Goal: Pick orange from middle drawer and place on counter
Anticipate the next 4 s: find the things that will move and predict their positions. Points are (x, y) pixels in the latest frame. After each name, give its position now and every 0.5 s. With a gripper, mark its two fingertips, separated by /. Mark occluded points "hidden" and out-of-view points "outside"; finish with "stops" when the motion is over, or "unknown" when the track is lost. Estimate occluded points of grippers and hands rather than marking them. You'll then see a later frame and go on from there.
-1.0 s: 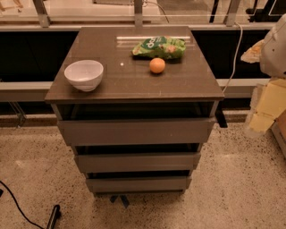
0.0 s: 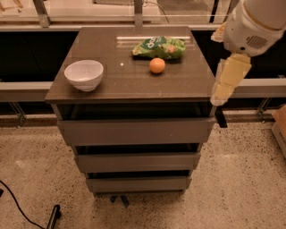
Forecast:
orange: (157, 65) (157, 65) (157, 65) (157, 65) (157, 65) (157, 65) (157, 65) (158, 60) (159, 47)
robot gripper: (216, 103)/(215, 93) (186, 75)/(186, 66) (170, 66)/(171, 57) (162, 66)/(163, 57) (155, 70)/(157, 60) (152, 71)/(155, 61) (152, 73)/(155, 63) (153, 68)/(156, 58) (155, 55)/(156, 44)

